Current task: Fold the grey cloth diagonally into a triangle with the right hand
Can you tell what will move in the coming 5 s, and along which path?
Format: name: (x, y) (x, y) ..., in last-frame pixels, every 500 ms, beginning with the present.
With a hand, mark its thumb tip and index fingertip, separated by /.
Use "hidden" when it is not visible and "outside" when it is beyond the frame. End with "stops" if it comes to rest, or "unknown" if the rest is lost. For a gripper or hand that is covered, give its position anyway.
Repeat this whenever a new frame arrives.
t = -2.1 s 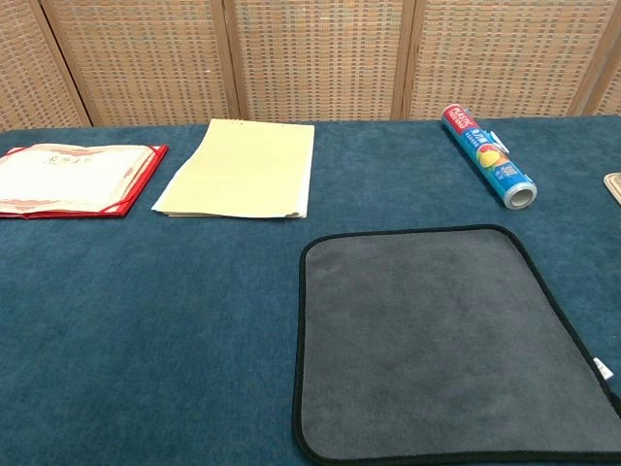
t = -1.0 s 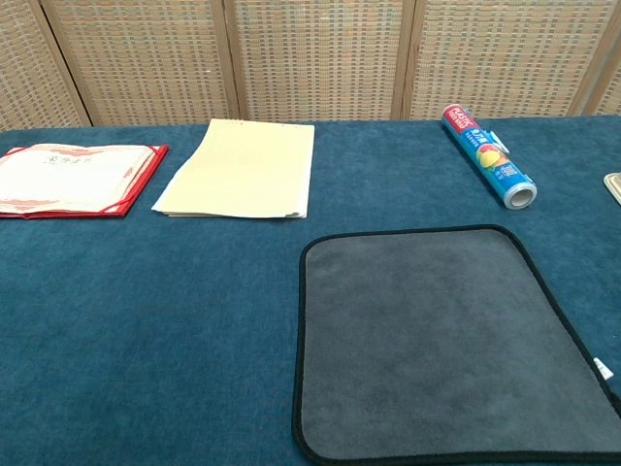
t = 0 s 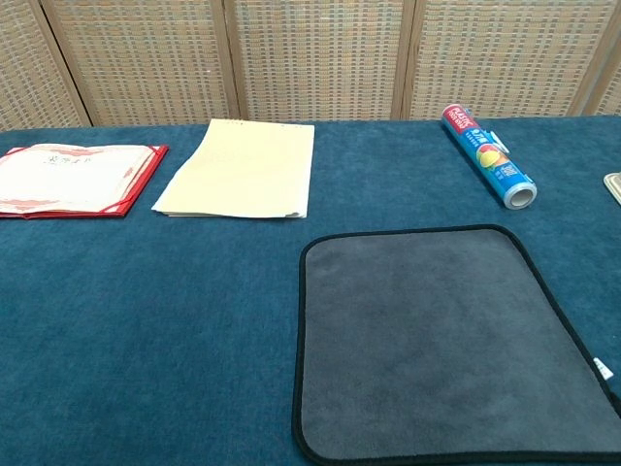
right robot hand: outside outside outside (619, 413)/(588, 322) (619, 425)/(572, 330) (619, 427)/(558, 327) (619, 426)/(556, 325) (619, 426)/(559, 331) (612, 422)/(570, 349) (607, 416)/(604, 386) (604, 415)/(612, 395)

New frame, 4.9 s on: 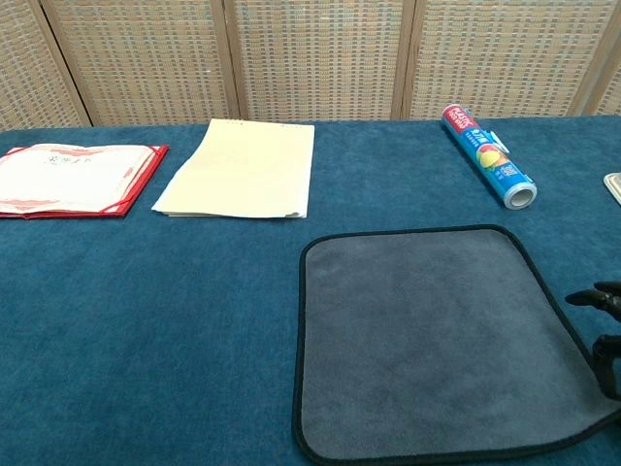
grey cloth with green underside: (439, 351) (439, 351) (438, 351) (435, 350) (428, 346) (419, 337) (409, 328) (401, 324) (394, 321) (389, 318) (387, 312)
right robot hand: (604, 415)/(611, 394) (604, 416)/(613, 398) (601, 414)/(612, 397) (591, 399)/(605, 387) (556, 362)/(574, 352) (511, 315)/(529, 306) (471, 277)/(486, 268) (432, 266)/(446, 257) (398, 262)/(411, 254) (371, 266)/(383, 257) (368, 246)/(379, 237)

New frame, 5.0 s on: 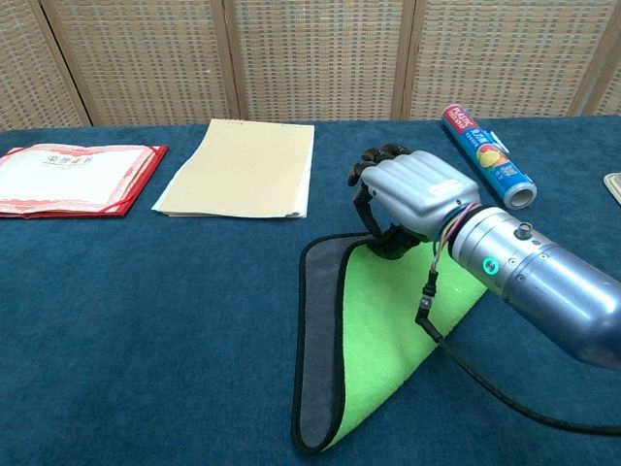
right robot hand: (368, 246)/(379, 237) (366, 243)/(377, 234) (359, 239)/(370, 230) (356, 238)/(366, 230) (354, 240)/(364, 232) (350, 237)/(360, 228) (348, 237)/(357, 228) (346, 238)/(355, 230) (345, 240)/(347, 225) (346, 241)/(333, 208) (367, 225)/(350, 191)

